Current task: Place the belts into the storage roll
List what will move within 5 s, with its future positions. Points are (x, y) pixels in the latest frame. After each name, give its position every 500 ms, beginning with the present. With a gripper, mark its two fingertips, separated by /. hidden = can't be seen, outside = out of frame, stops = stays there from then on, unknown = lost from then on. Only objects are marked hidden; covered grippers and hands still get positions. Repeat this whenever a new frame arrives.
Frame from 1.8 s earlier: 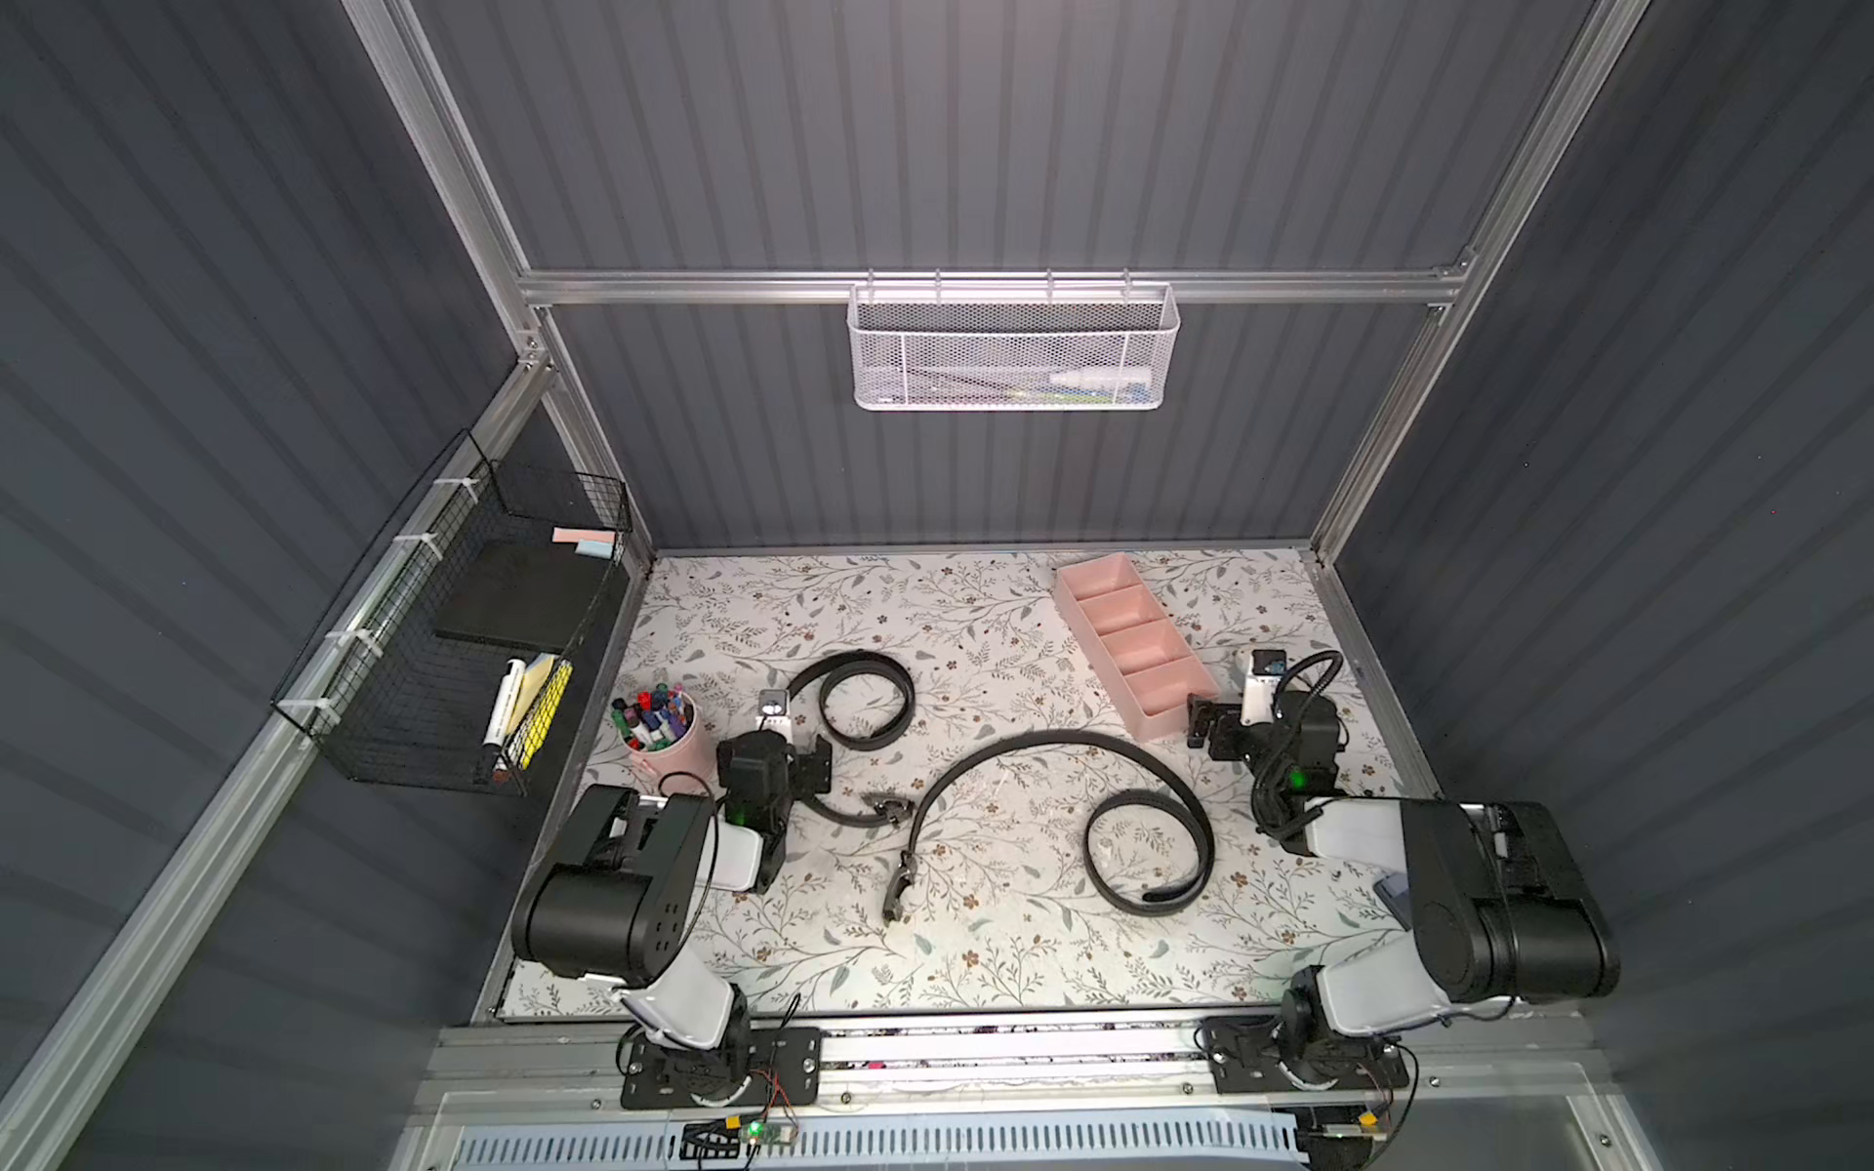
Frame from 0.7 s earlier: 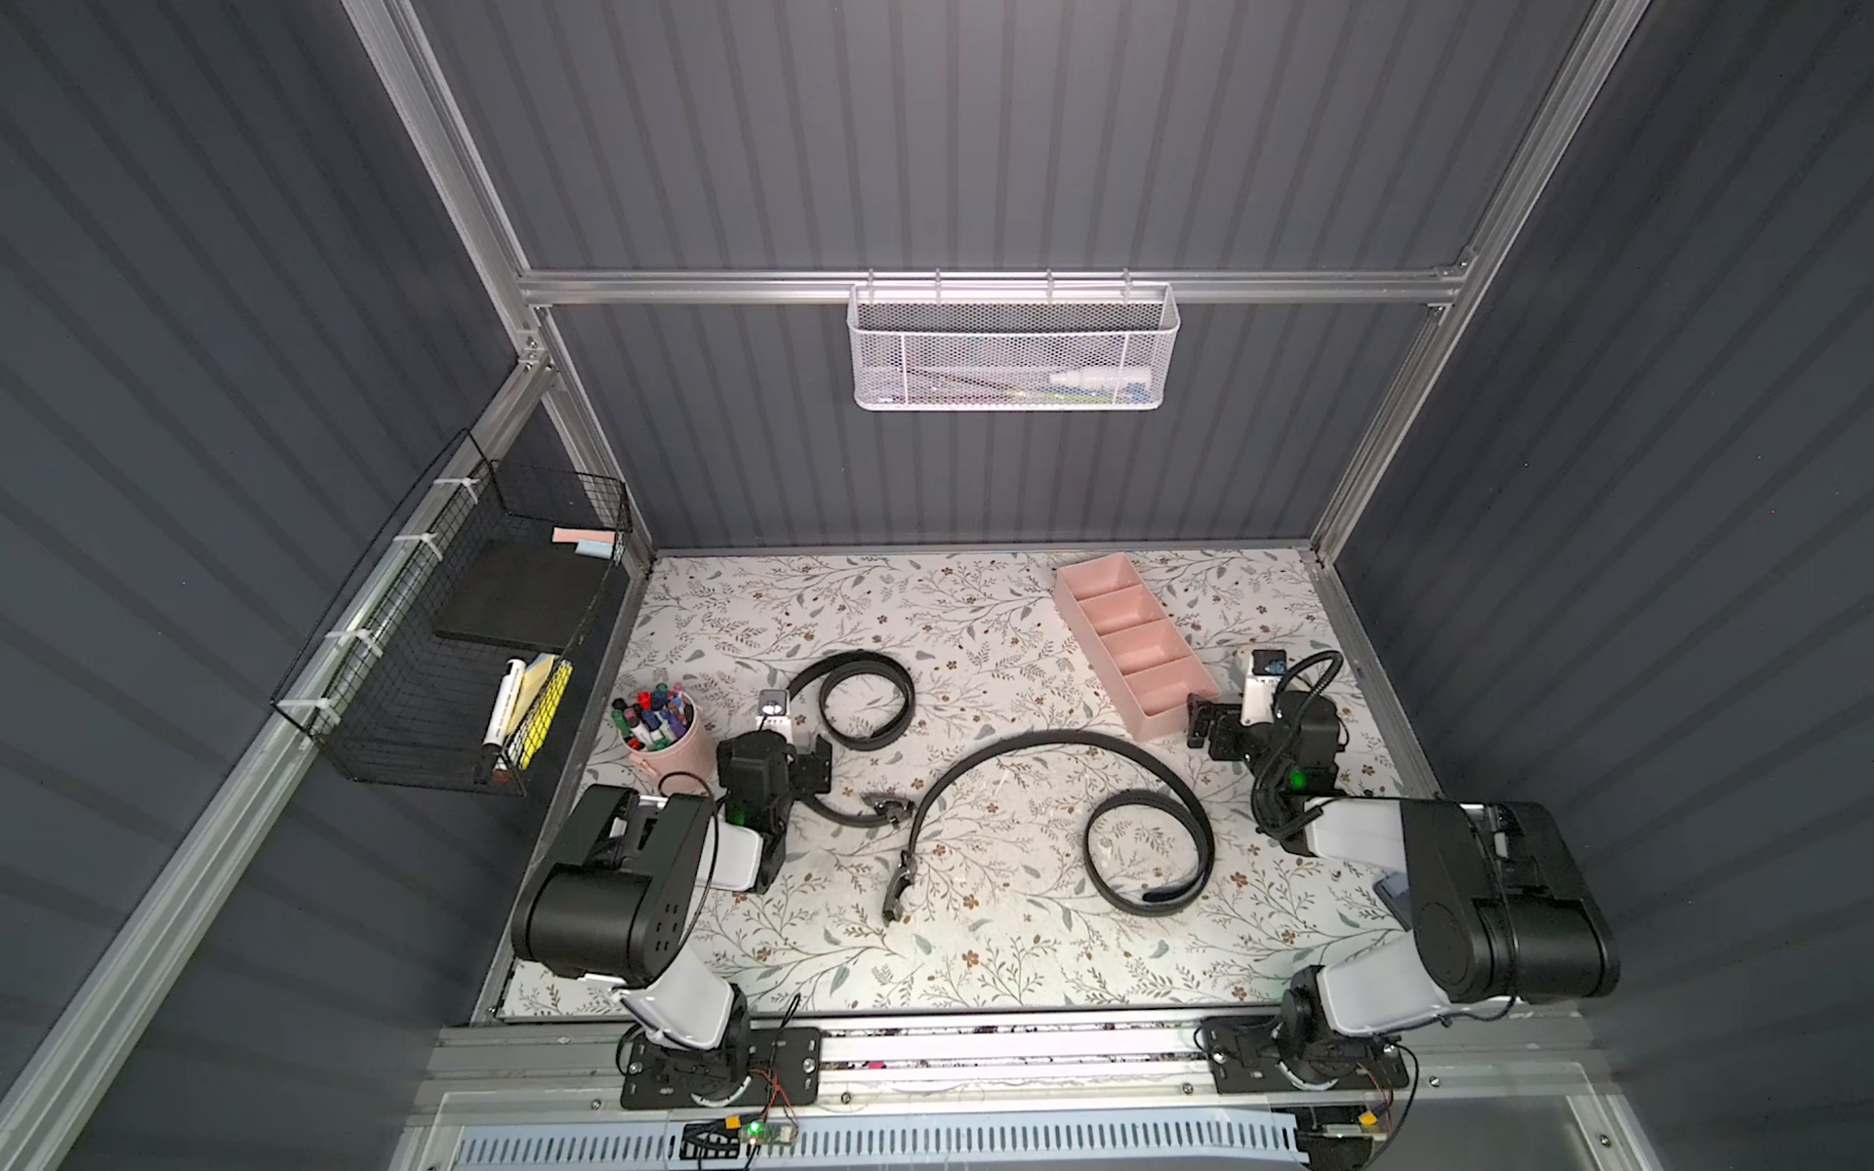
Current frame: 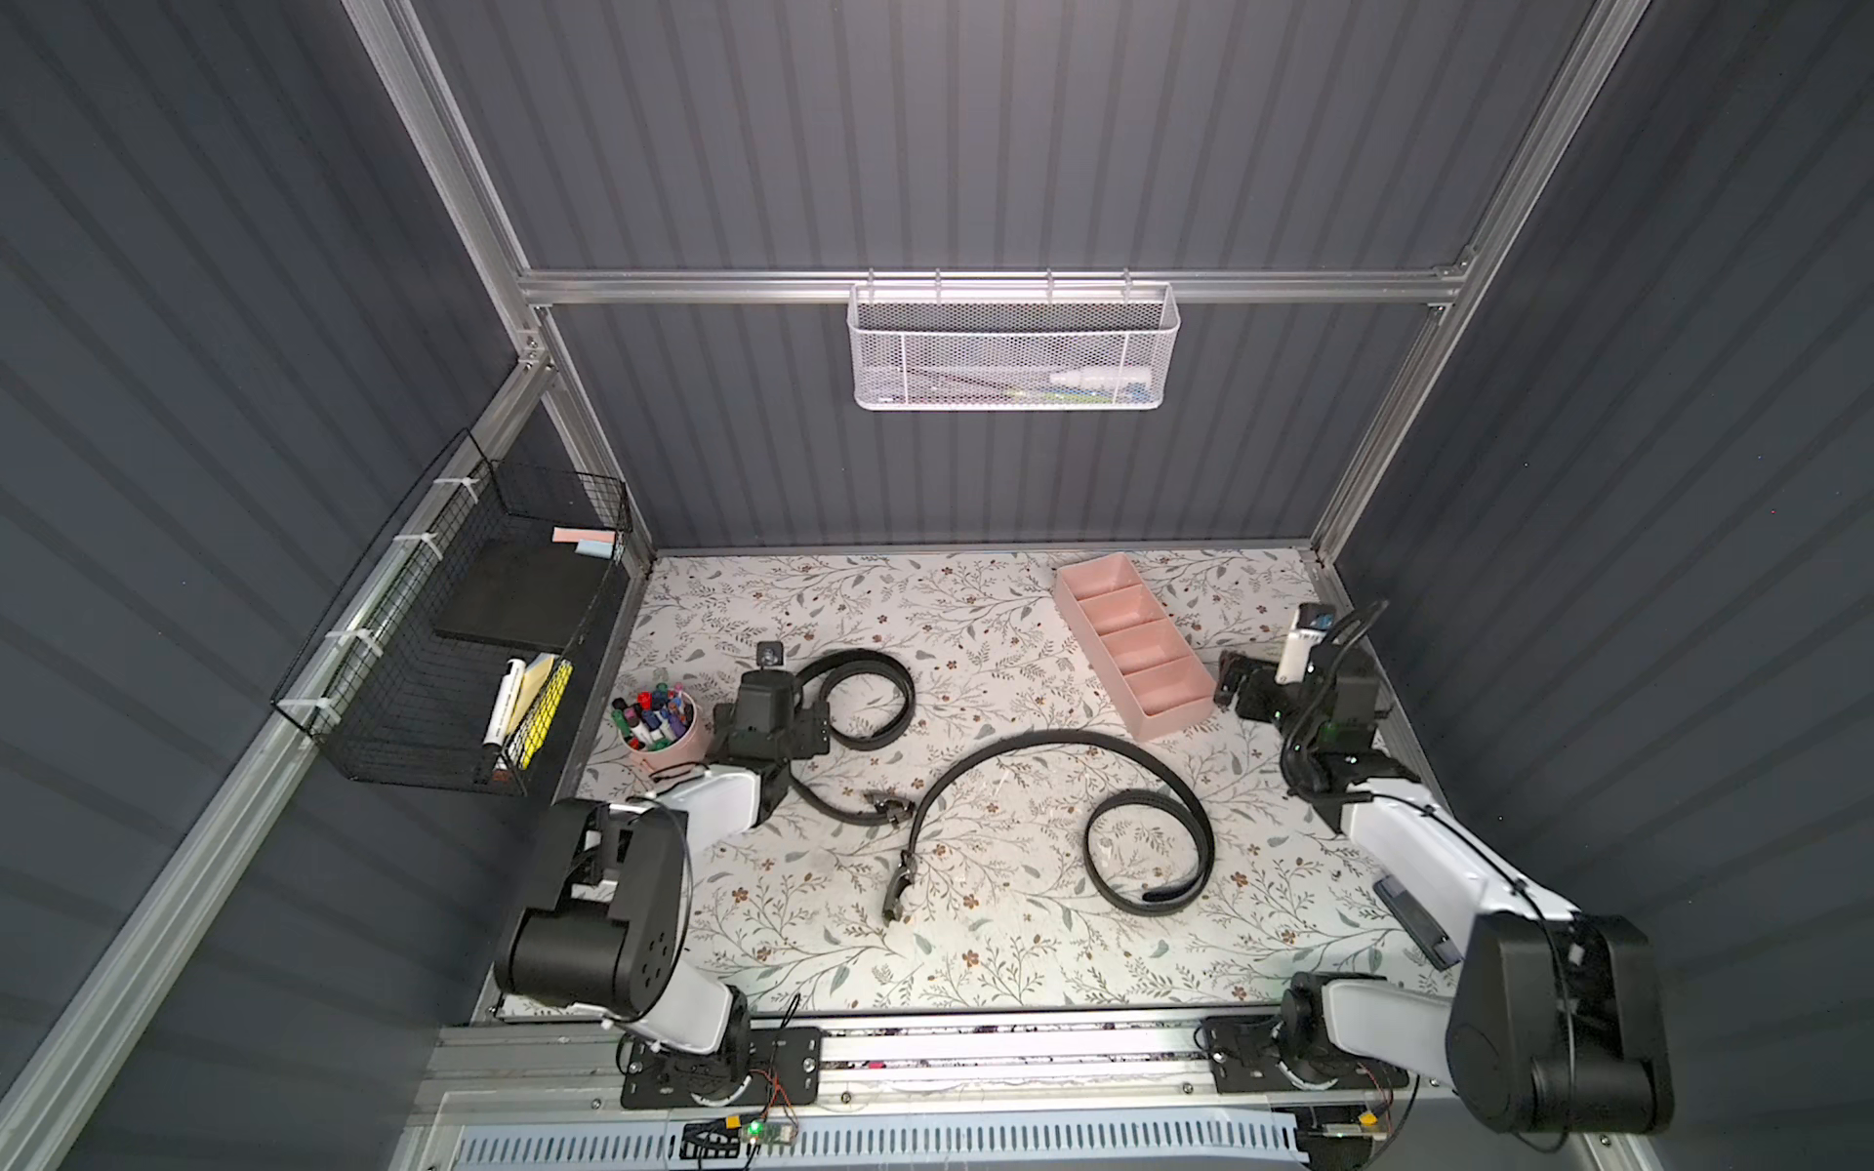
long black belt: (1078, 820) (1078, 820) (1078, 820) (1078, 820) (1072, 818) (1066, 814) (1037, 780) (1025, 769) (1018, 772) (1037, 765) (1069, 758)
robot's left gripper: (743, 713)/(812, 707) (899, 708)/(963, 738) (911, 743)/(966, 780) (929, 774)/(958, 794) (937, 779)/(954, 791) (944, 779)/(951, 783) (903, 769)/(907, 770) (888, 786)/(893, 787) (886, 810)/(891, 811) (984, 847)/(997, 848) (1095, 831)/(1138, 827)
robot's right gripper: (1224, 653)/(1294, 664) (1121, 727)/(1177, 700) (1122, 820)/(1131, 756) (1122, 841)/(1113, 785) (1109, 815)/(1103, 773) (1098, 785)/(1098, 780) (1102, 737)/(1103, 736) (1144, 738)/(1146, 737) (1135, 738)/(1136, 738) (1076, 680)/(1077, 680) (1042, 674)/(1043, 674)

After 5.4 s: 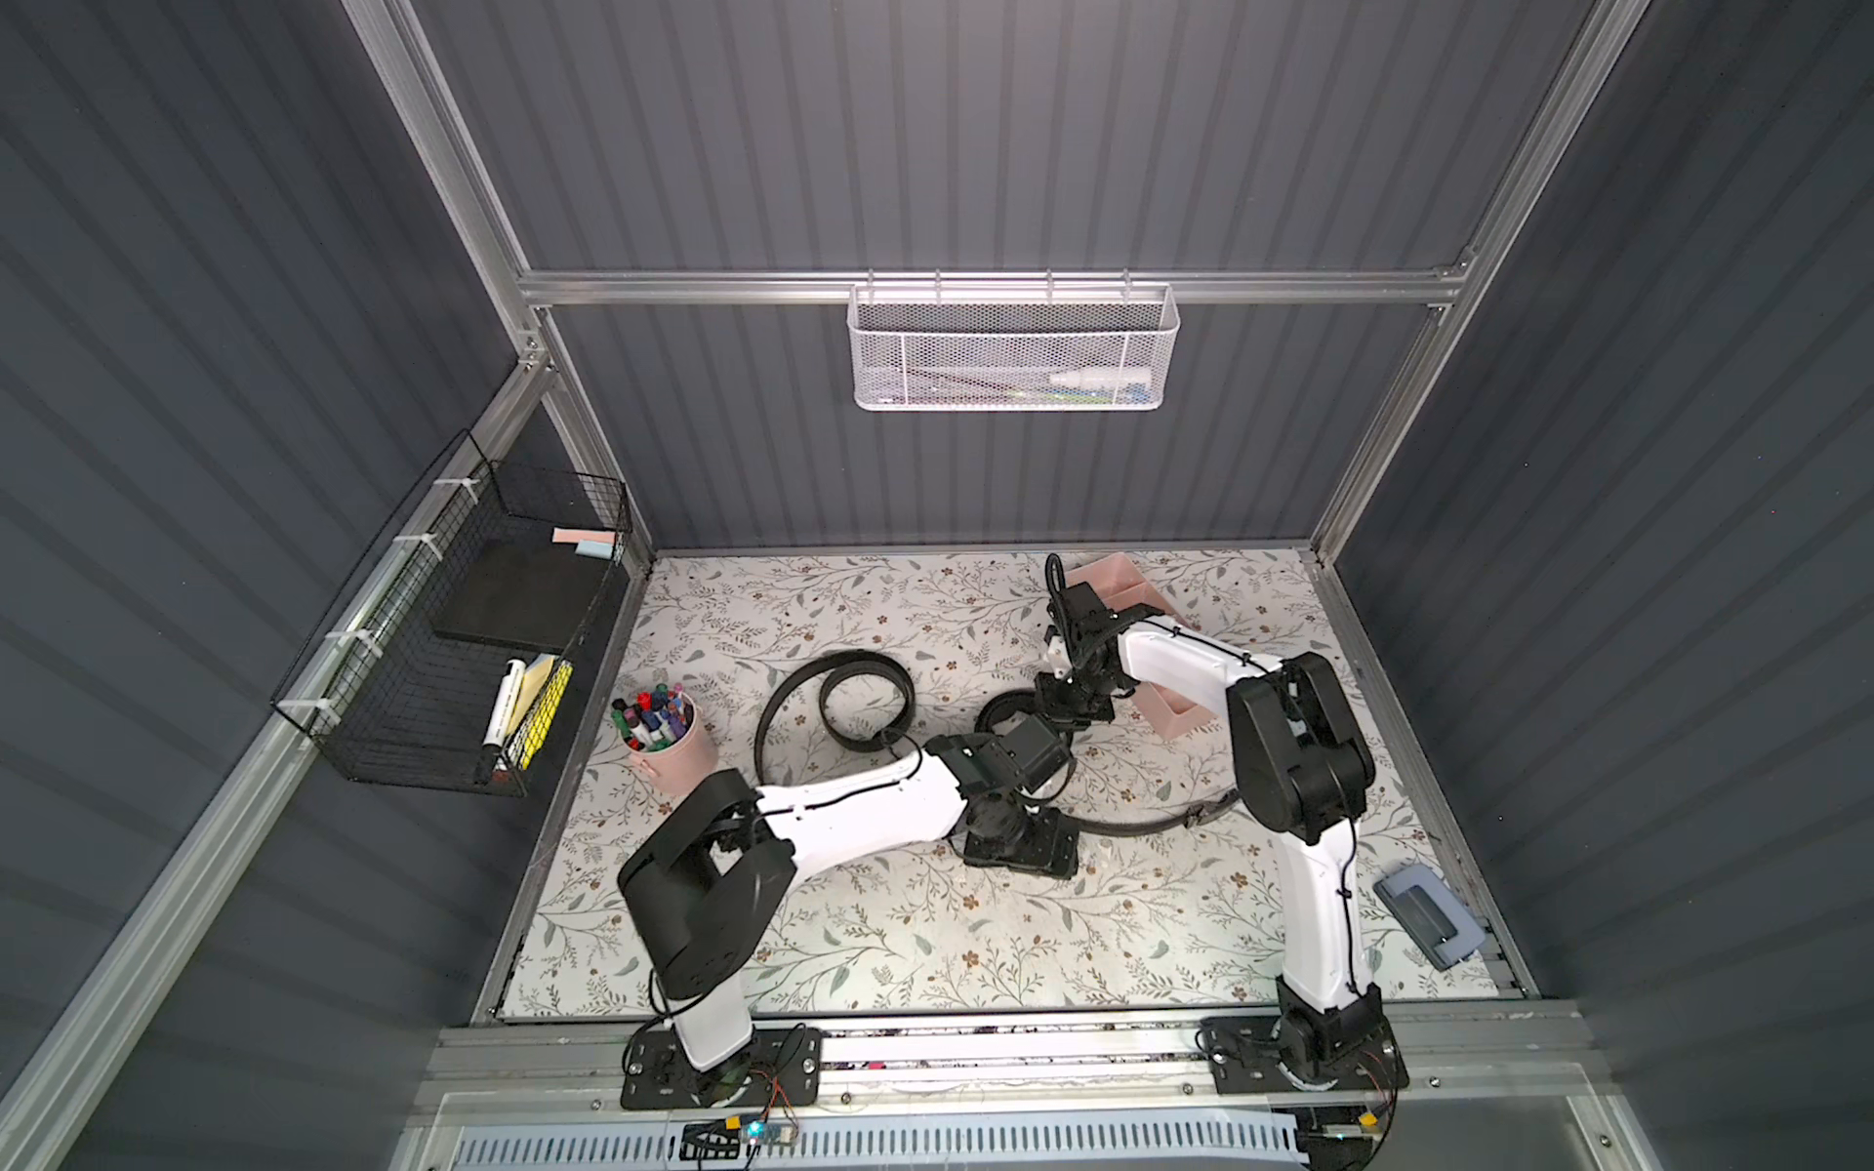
long black belt: (1072, 770) (1075, 772) (1079, 775) (1077, 776) (1064, 781) (1056, 781) (1055, 776) (1054, 771) (1054, 770) (1049, 775) (1025, 799)
robot's left gripper: (1011, 858)/(1073, 863) (968, 780)/(1021, 781) (976, 779)/(1023, 779) (991, 783)/(1026, 782) (997, 791)/(1000, 791) (975, 812)/(978, 811) (956, 821)/(1009, 819) (949, 719)/(1005, 719) (1001, 699)/(1047, 700) (1001, 711)/(1009, 713) (951, 755)/(960, 757)
robot's right gripper: (1044, 728)/(1045, 728) (1072, 736)/(1073, 736) (1073, 734)/(1075, 734) (1075, 732)/(1076, 732) (1090, 733)/(1091, 733) (1083, 724)/(1085, 724) (1079, 723)/(1080, 723) (1079, 723)/(1080, 723) (1080, 723)/(1081, 723) (1065, 711)/(1082, 714) (1100, 663)/(1152, 694)

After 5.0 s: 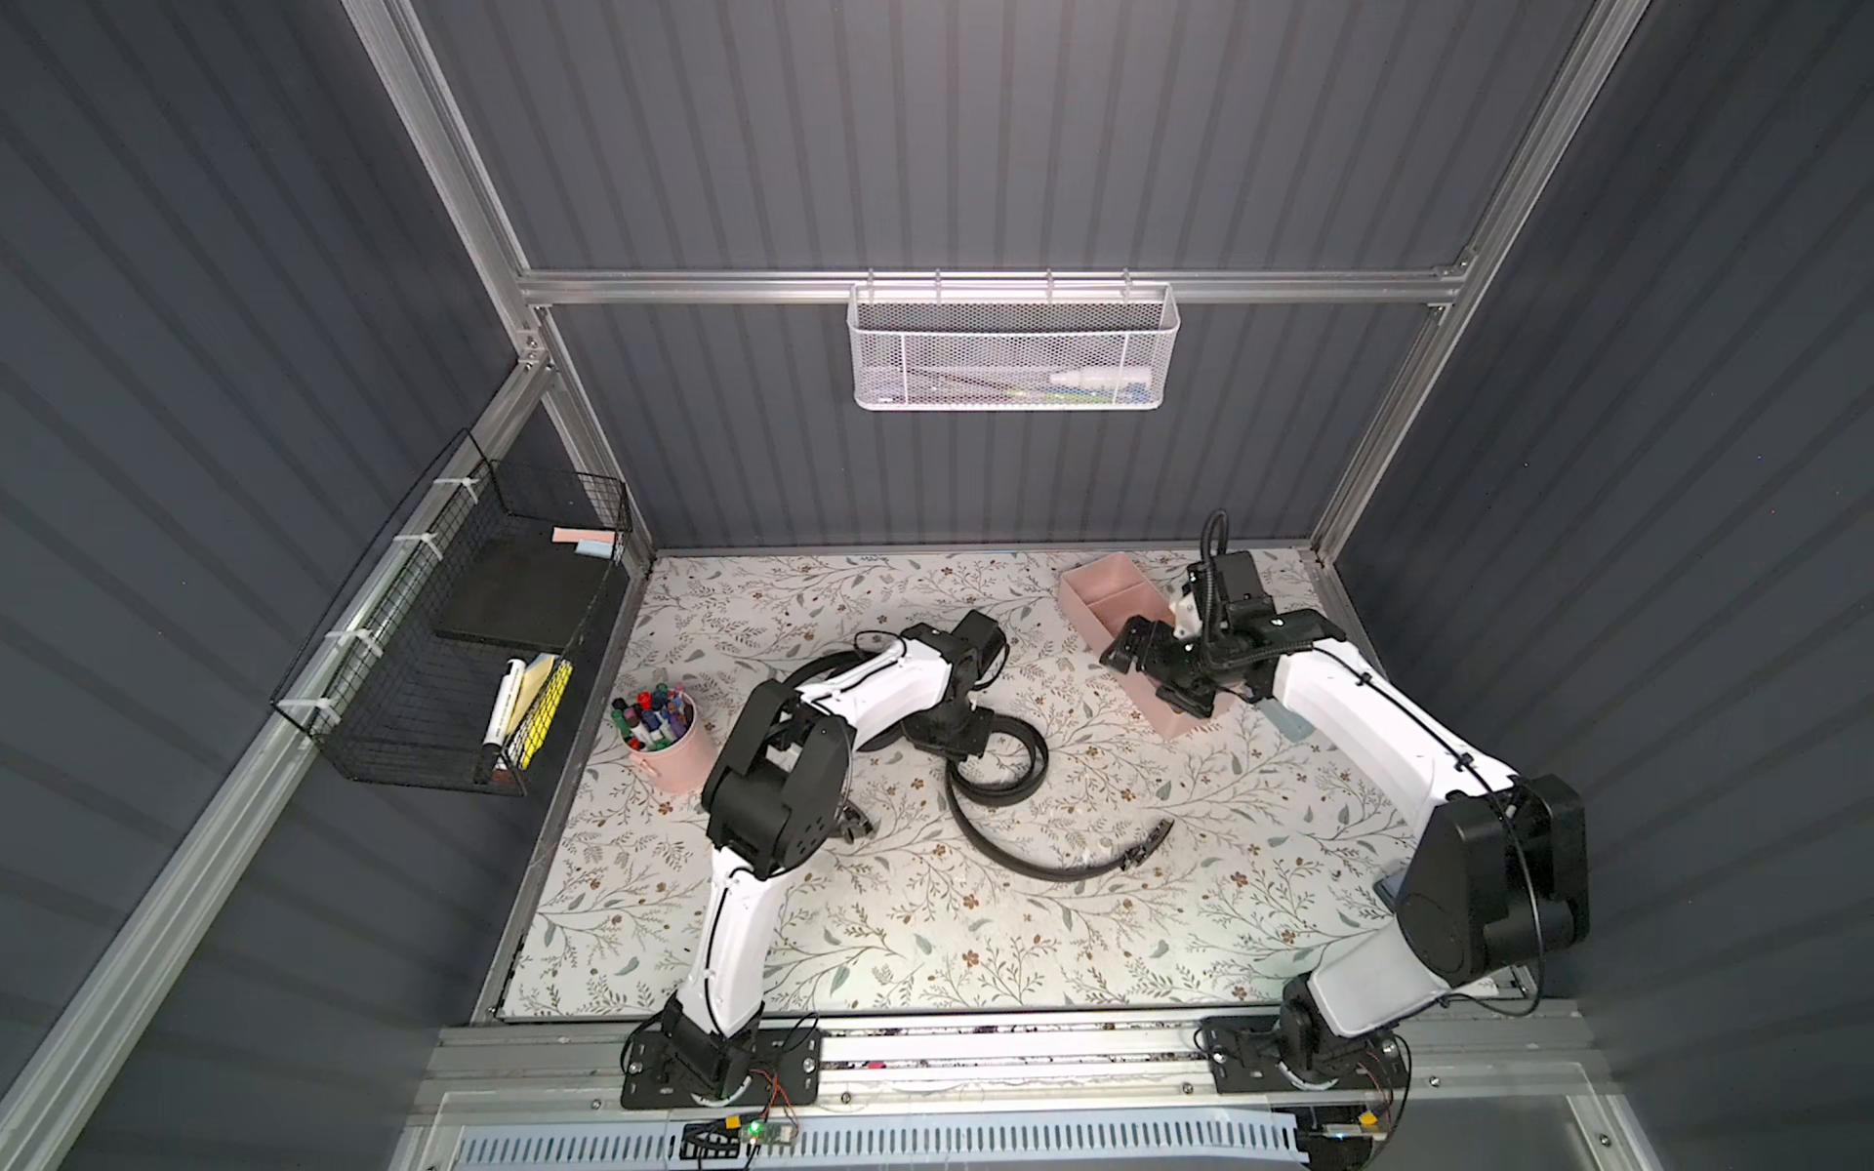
robot's left gripper: (951, 755)/(960, 757) (942, 769)/(951, 771) (942, 770)/(952, 771) (941, 771)/(951, 772) (941, 771)/(951, 772) (934, 772)/(951, 774) (937, 760)/(946, 761) (926, 775)/(935, 777) (928, 784)/(937, 786) (952, 800)/(961, 804) (977, 809)/(986, 813)
robot's right gripper: (1100, 662)/(1152, 694) (1075, 816)/(1124, 861) (1078, 845)/(1118, 877) (1106, 856)/(1121, 866) (1094, 858)/(1111, 870) (1127, 873)/(1135, 877) (1170, 879)/(1177, 883) (1138, 725)/(1145, 725) (1046, 695)/(1051, 693) (997, 681)/(1022, 669) (1091, 748)/(1143, 772)

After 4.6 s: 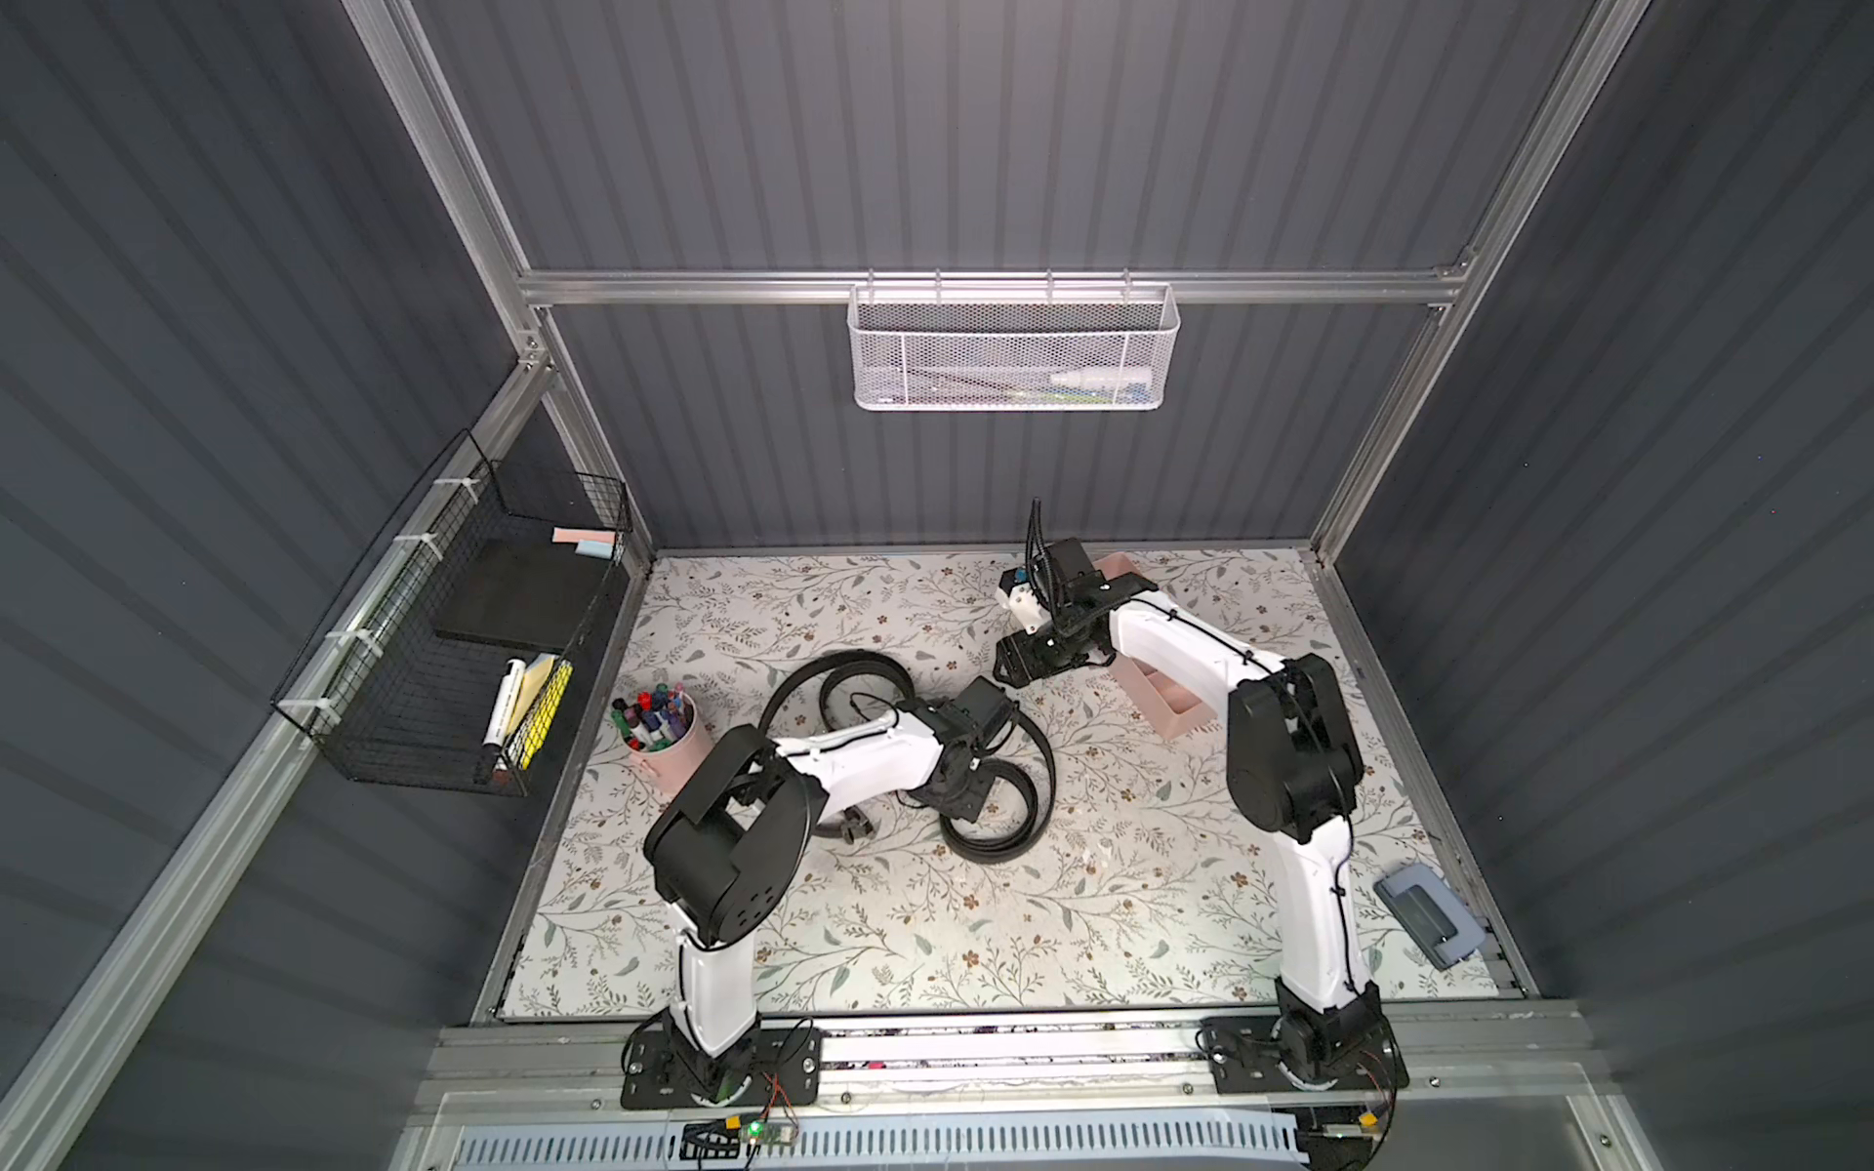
long black belt: (1001, 790) (1020, 811) (1053, 832) (1067, 839) (1062, 816) (1039, 799) (1030, 801) (1034, 800) (1033, 789) (1032, 776) (1030, 772)
robot's left gripper: (953, 800)/(961, 804) (985, 814)/(994, 818) (1025, 828)/(1034, 832) (1048, 826)/(1057, 830) (1007, 827)/(1044, 845) (899, 781)/(949, 792) (938, 752)/(983, 772) (952, 737)/(993, 758) (964, 750)/(973, 755) (941, 776)/(951, 781) (917, 784)/(927, 788)
robot's right gripper: (995, 673)/(1028, 661) (1088, 794)/(1140, 824) (1062, 809)/(1107, 831) (1101, 832)/(1117, 835) (1106, 825)/(1116, 826) (1051, 792)/(1058, 788) (1054, 790)/(1060, 785) (1055, 790)/(1061, 784) (1069, 780)/(1075, 775) (1064, 763)/(1076, 757) (1082, 760)/(1096, 755)

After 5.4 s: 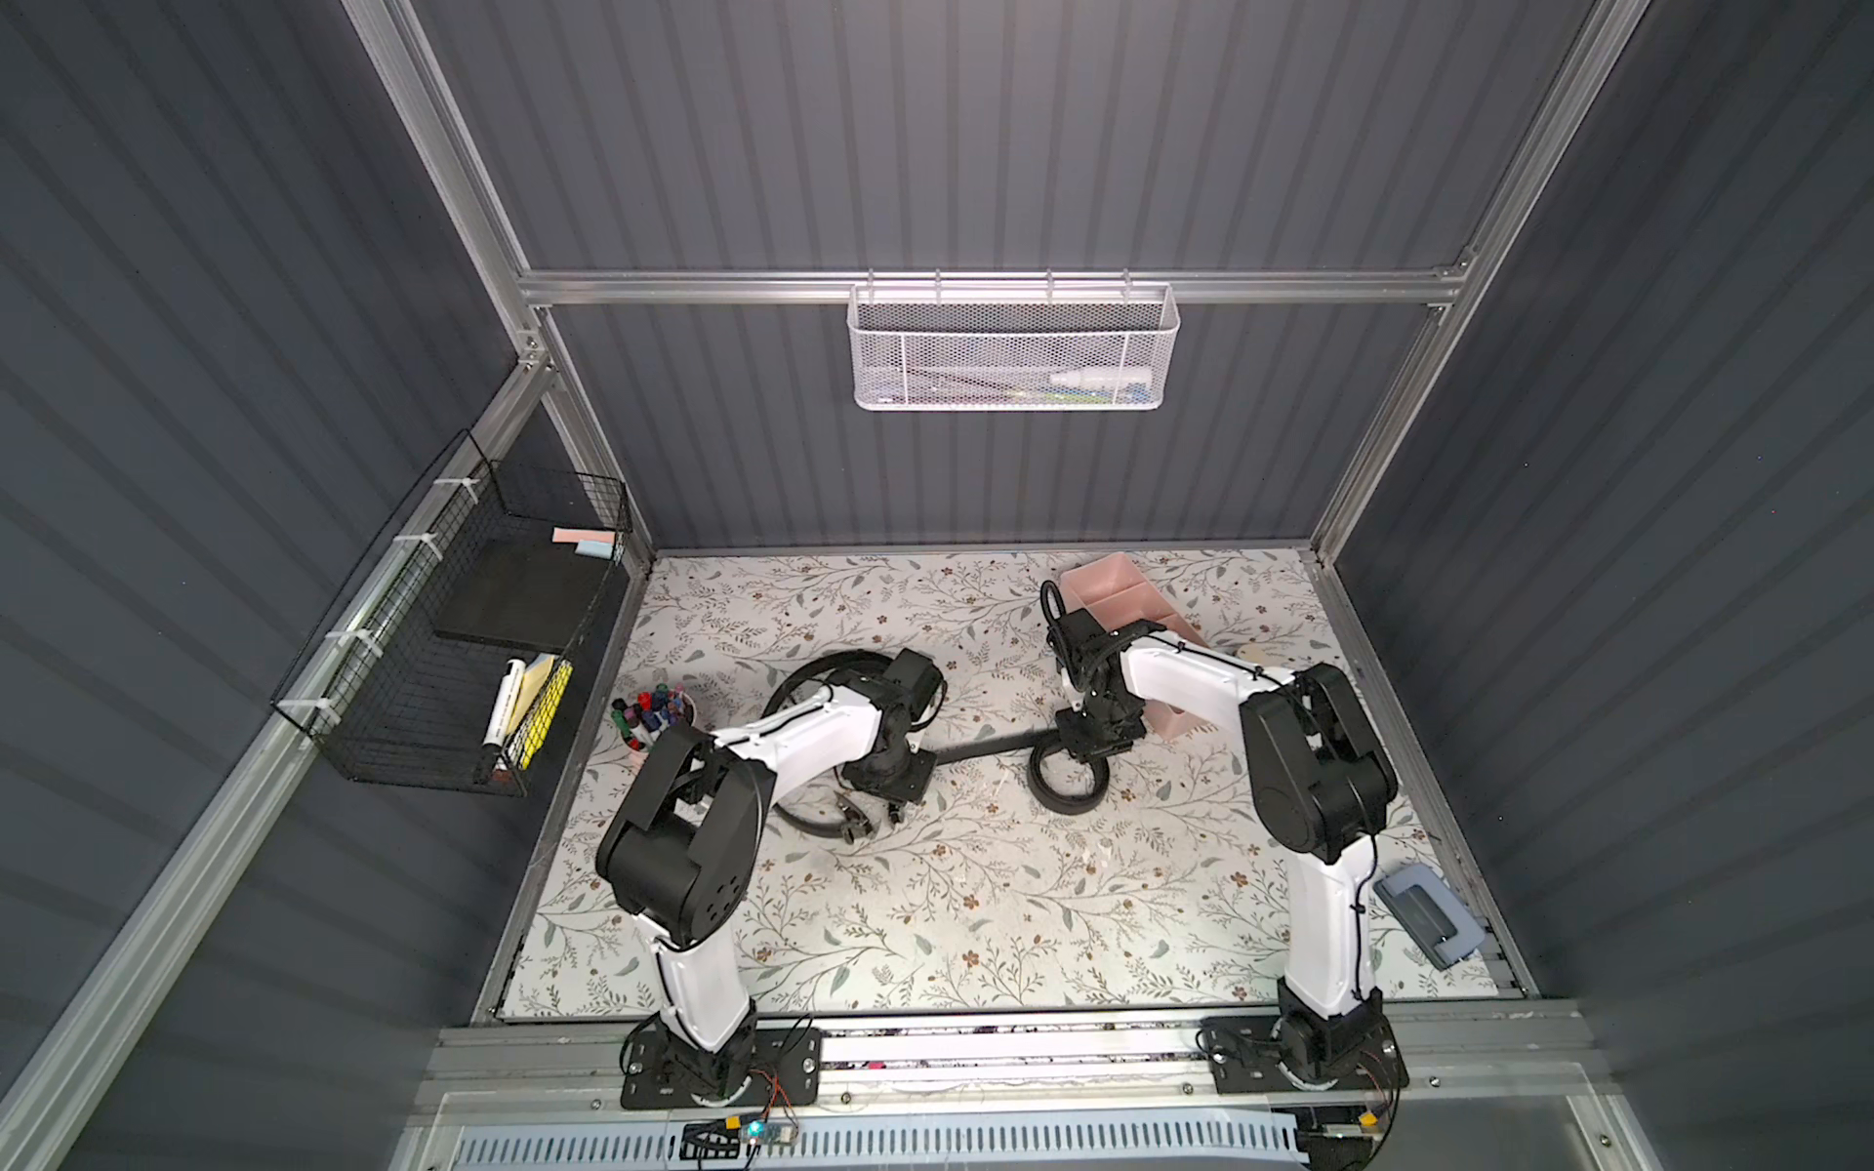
robot's left gripper: (891, 791)/(902, 794) (908, 811)/(920, 814) (1018, 855)/(1040, 868) (1013, 843)/(1052, 858) (994, 763)/(1028, 762) (1010, 761)/(1043, 758) (1025, 767)/(1059, 763) (1007, 718)/(1041, 714) (1011, 727)/(1044, 725) stops

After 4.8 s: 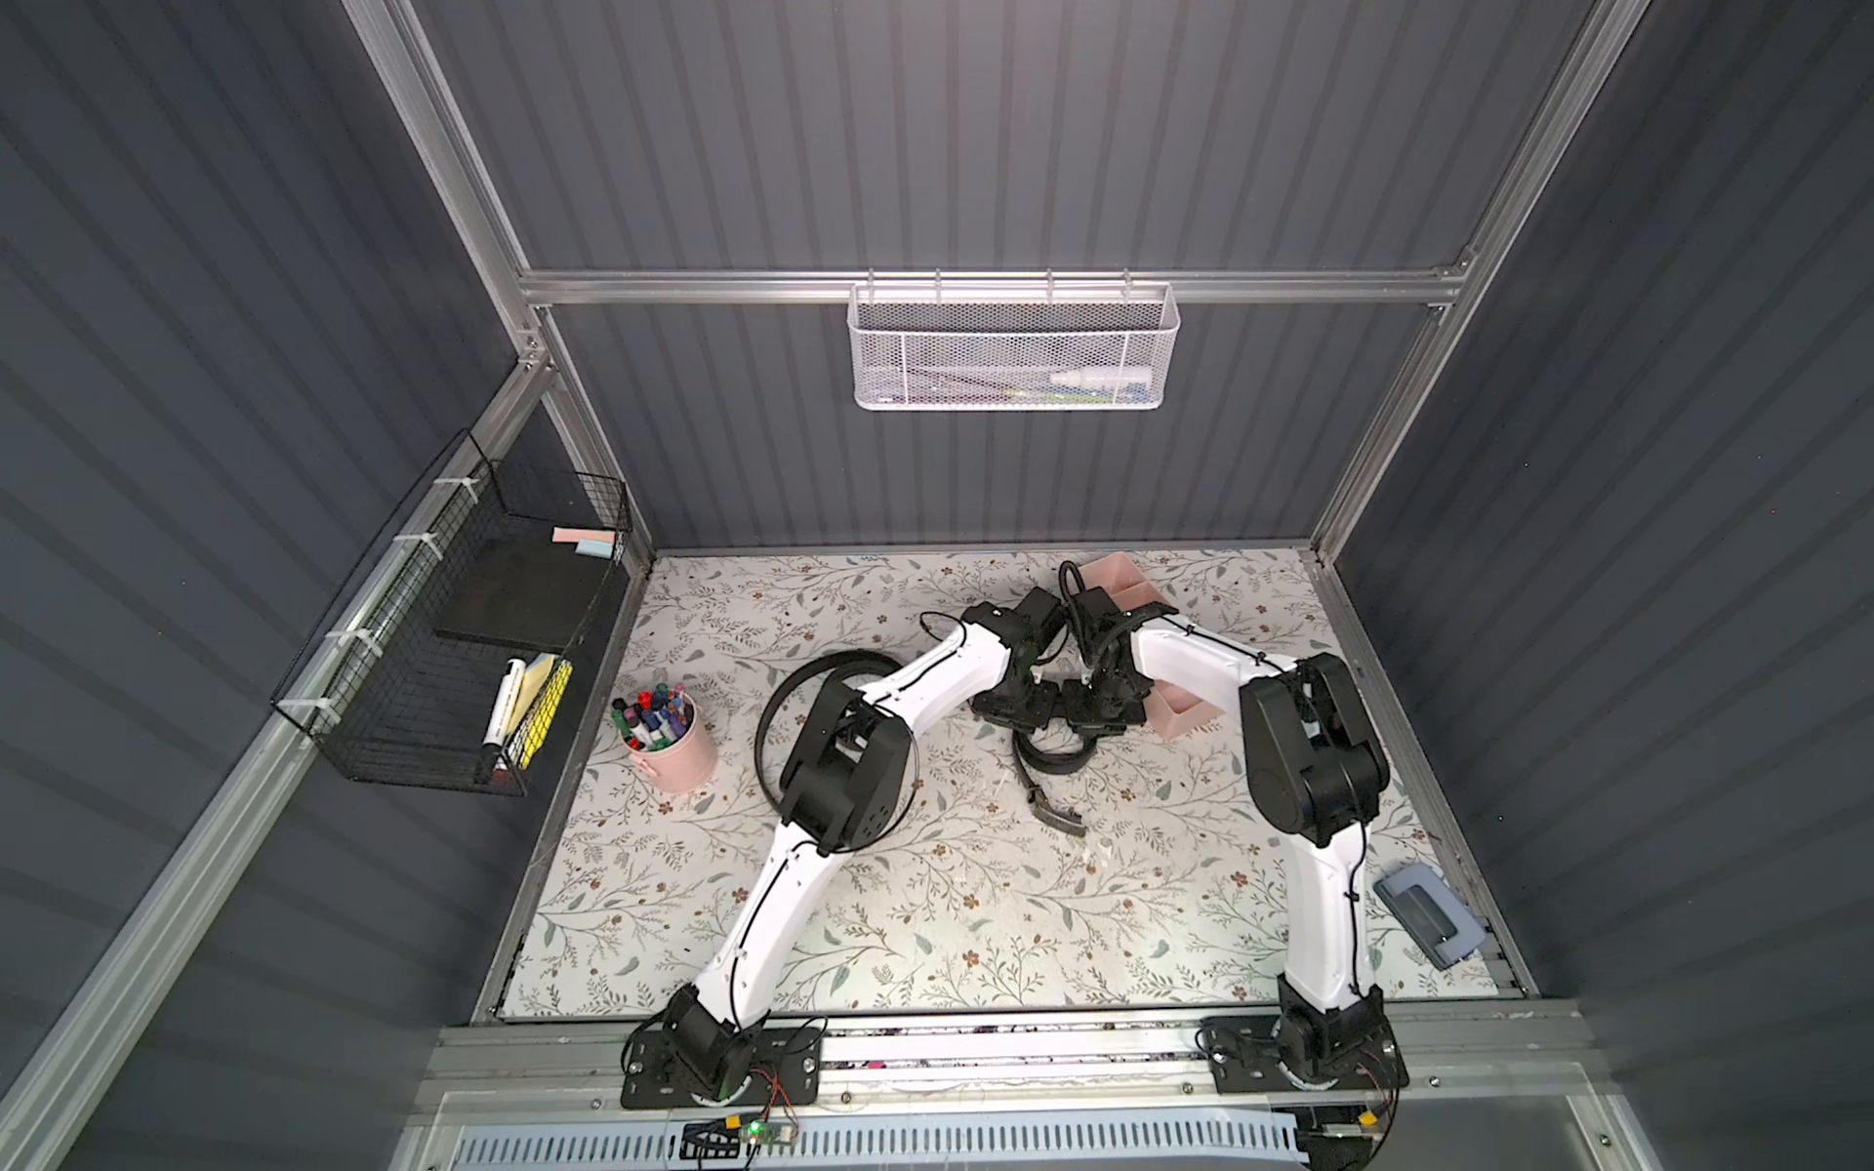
long black belt: (1054, 755) (1048, 755) (1022, 764) (1008, 762) (1003, 741) (997, 720) (1003, 718) (1007, 717) (1007, 715) (1017, 714) (1026, 710)
robot's left gripper: (1021, 727)/(1033, 729) (1014, 724)/(1025, 727) (991, 734)/(1002, 738) (977, 735)/(987, 739) (969, 704)/(980, 710) (967, 681)/(978, 688) (970, 673)/(981, 680) (974, 676)/(985, 683) (973, 673)/(985, 679) (985, 677)/(997, 684) (989, 675)/(1001, 681)
robot's right gripper: (1080, 736)/(1088, 736) (1082, 713)/(1119, 714) (1047, 750)/(1072, 741) (997, 792)/(1023, 769) (1068, 706)/(1095, 726) (1054, 603)/(1064, 649) (1053, 632)/(1058, 679) (1035, 639)/(1038, 686) (1023, 646)/(1026, 691) (1023, 639)/(1025, 680) (1027, 643)/(1029, 671)

